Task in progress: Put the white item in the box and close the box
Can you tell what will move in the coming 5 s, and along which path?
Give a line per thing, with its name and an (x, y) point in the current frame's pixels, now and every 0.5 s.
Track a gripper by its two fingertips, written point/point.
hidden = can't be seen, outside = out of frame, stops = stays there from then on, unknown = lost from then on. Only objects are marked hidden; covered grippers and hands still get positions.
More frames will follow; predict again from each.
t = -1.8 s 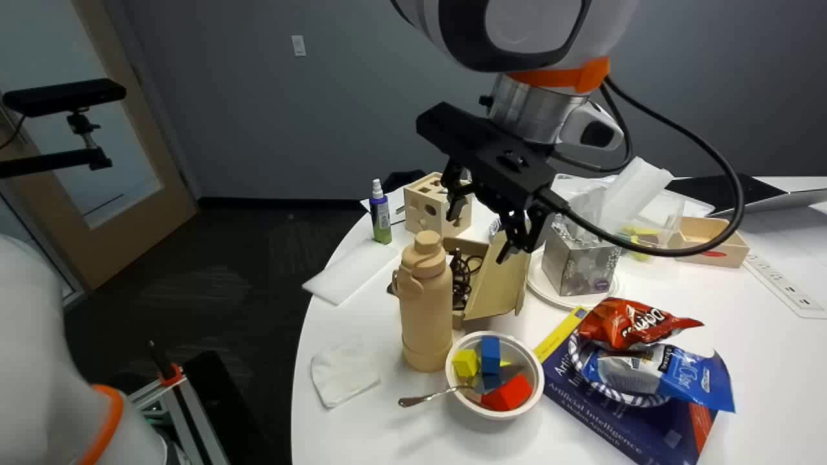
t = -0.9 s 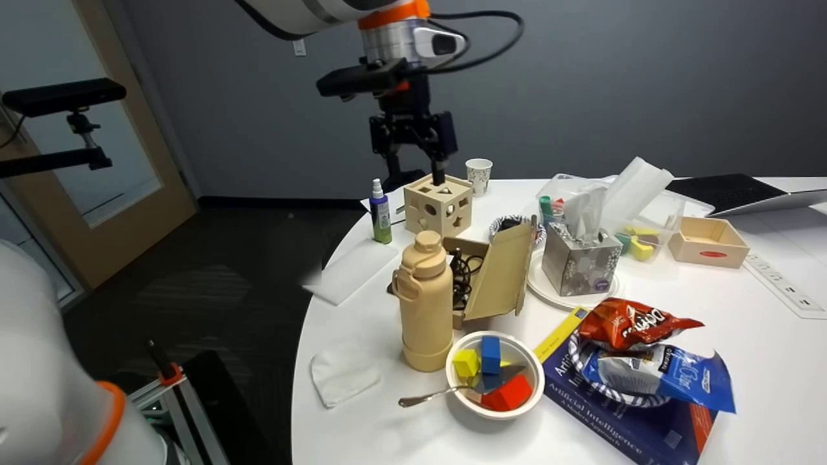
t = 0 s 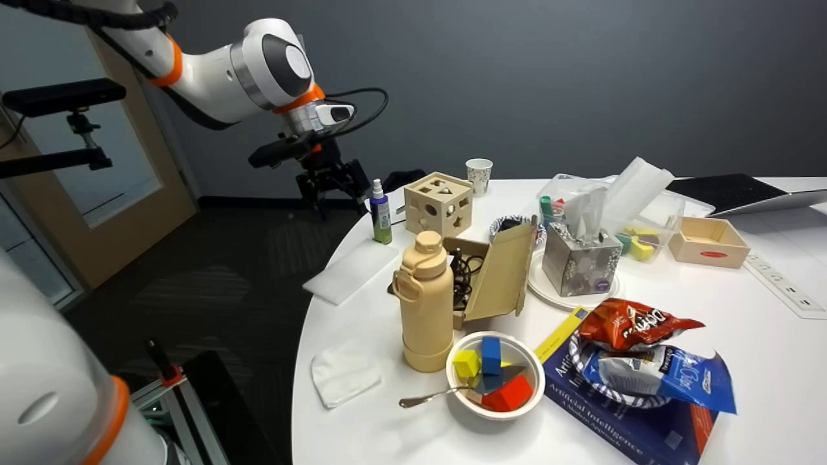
gripper: (364, 214)/(332, 219) (356, 219)/(324, 223) (332, 233)/(304, 236) (335, 246)/(308, 250) (343, 254)/(317, 258) (350, 260)/(325, 264) (348, 268)/(330, 271) (346, 270)/(339, 271) (346, 268)/(344, 268) (341, 258)/(334, 259) (332, 261)/(310, 261)

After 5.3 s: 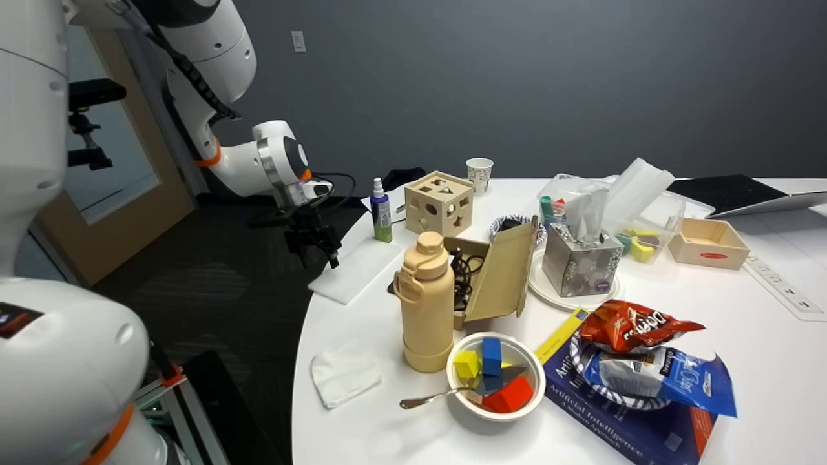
white foam sheet: (355, 271) (355, 271) (353, 269) (350, 266) (352, 257) (358, 242) (385, 234) (419, 240) (434, 252) (443, 260) (449, 263)
gripper: (335, 265)/(310, 265) (340, 275)/(316, 275) (332, 281)/(318, 281) (326, 279)/(317, 279) (322, 261)/(319, 261) (325, 244)/(323, 244) (349, 237)/(347, 239) (392, 243)/(389, 245) (409, 256)/(406, 258) (419, 260)/(416, 263) (430, 265)/(427, 268)

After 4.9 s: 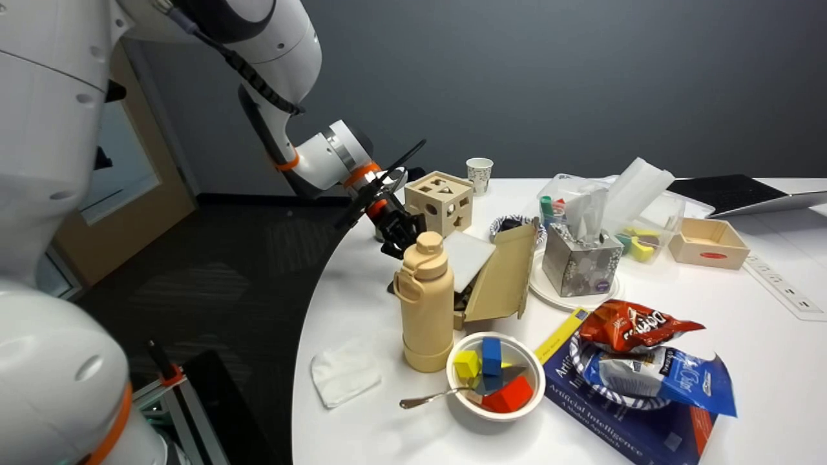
gripper: (429, 263)/(426, 266) (431, 261)/(418, 271) (432, 249)/(405, 269) (439, 239)/(411, 253) (462, 217)/(436, 235) (469, 215)/(443, 233) (480, 221)/(459, 232) (523, 225)/(506, 229) (545, 234)/(536, 233) (555, 253)/(552, 250) (553, 272)/(552, 267)

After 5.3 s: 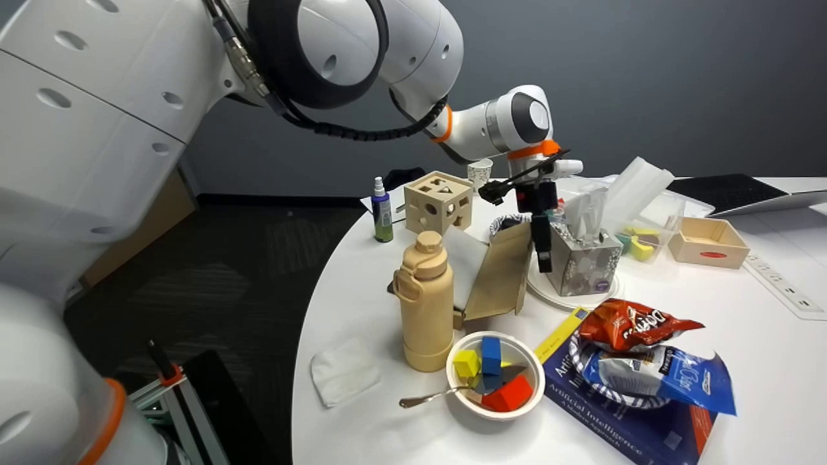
white foam sheet: (448, 266) (447, 266) (441, 265) (434, 264) (432, 264) hidden hidden hidden hidden hidden hidden
brown cardboard box with hinged lid: (469, 275) (463, 273) (450, 269) (440, 265) (433, 264) (429, 268) (426, 271) stops
gripper: (548, 273)/(546, 268) (534, 267)/(526, 261) (516, 260)/(504, 253) (502, 250)/(488, 243) (488, 242)/(472, 236) (468, 240)/(452, 235) (453, 250)/(436, 245) (446, 264)/(432, 259) (443, 270)/(430, 264) stops

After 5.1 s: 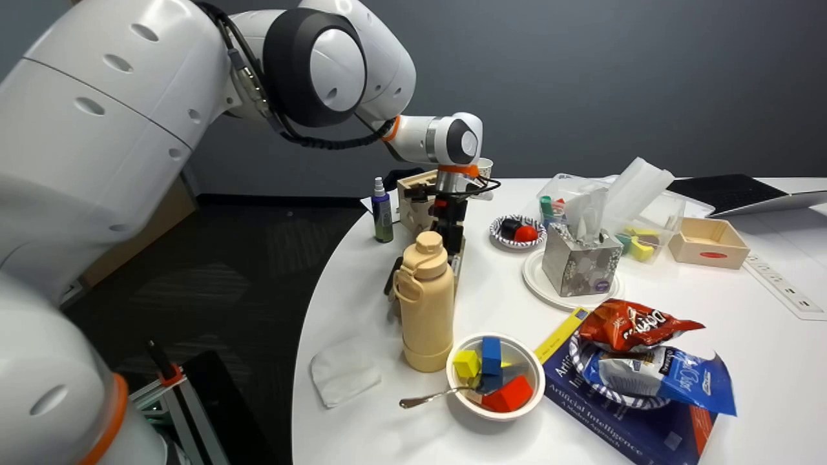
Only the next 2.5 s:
gripper: (446, 272)/(434, 265) (446, 271)/(434, 265) (446, 271)/(434, 264) (443, 273)/(433, 265) (442, 270)/(433, 262) (442, 255)/(437, 247)

